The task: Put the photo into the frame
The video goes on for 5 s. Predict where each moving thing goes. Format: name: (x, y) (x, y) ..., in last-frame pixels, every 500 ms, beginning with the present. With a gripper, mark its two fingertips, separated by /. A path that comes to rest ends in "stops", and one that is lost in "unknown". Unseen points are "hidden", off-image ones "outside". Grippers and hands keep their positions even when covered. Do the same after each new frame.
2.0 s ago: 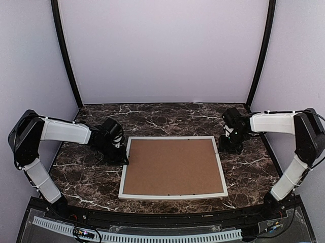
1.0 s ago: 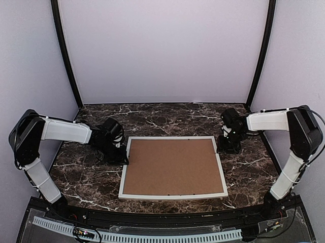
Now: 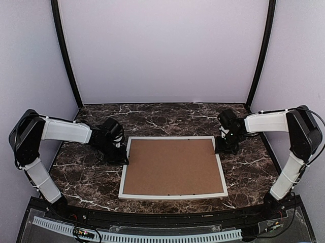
white picture frame with photo: (172, 166) (172, 166) (173, 166) (174, 166) (173, 166) (170, 165) (166, 163) (164, 161) (163, 160) (161, 158) (159, 157)
robot's left gripper: (124, 164)/(128, 164) (124, 164)/(128, 163) (125, 164)/(129, 163) (125, 163)/(130, 162) (121, 161)/(133, 159) (118, 150)/(132, 150) (116, 152)/(130, 152) (145, 154)/(157, 162) (180, 171)/(186, 188) (181, 176)/(185, 195) (175, 173)/(179, 189)
robot's right gripper: (215, 153)/(224, 153) (211, 153)/(220, 154) (209, 154)/(218, 154) (212, 157)/(223, 159) (215, 166)/(224, 167) (213, 161)/(217, 162) (210, 157)/(213, 157) (208, 154)/(210, 154) (207, 153)/(210, 153) (206, 151)/(209, 152) (206, 151)/(206, 151)

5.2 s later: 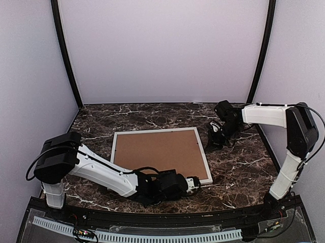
white picture frame with photo: (158, 156) (158, 156) (158, 156) (158, 155) (158, 155) (157, 155) (159, 148) (159, 122) (153, 101) (149, 113) (154, 131)
robot's left gripper: (174, 172)/(178, 188) (174, 172)/(178, 187) (174, 171)/(178, 188) (174, 171)/(179, 189) (172, 169)/(176, 185) (172, 172)/(174, 181) (172, 161)/(172, 165) (178, 123)/(179, 128) (162, 66)/(165, 69) (138, 79)/(140, 78) (133, 106)/(134, 104)
robot's right gripper: (206, 151)/(206, 151) (203, 158)/(209, 158) (204, 161)/(206, 161) (203, 156)/(205, 156) (204, 157)/(206, 157) (204, 157)/(207, 157) (208, 135)/(214, 135) (224, 103)/(230, 105) (230, 97)/(236, 99) (226, 106)/(233, 108) (224, 112)/(230, 114)

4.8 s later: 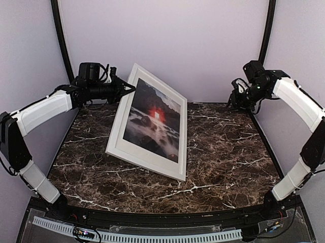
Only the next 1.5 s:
white picture frame with photo: (153, 121) (156, 141) (157, 151) (159, 159)
robot's left gripper: (133, 91)/(135, 88) (133, 116)/(135, 113) (131, 138)/(134, 130) (119, 148)/(129, 138)
robot's right gripper: (225, 110)/(231, 112) (224, 114)/(229, 115) (222, 119)/(228, 121) (222, 121)/(231, 124)

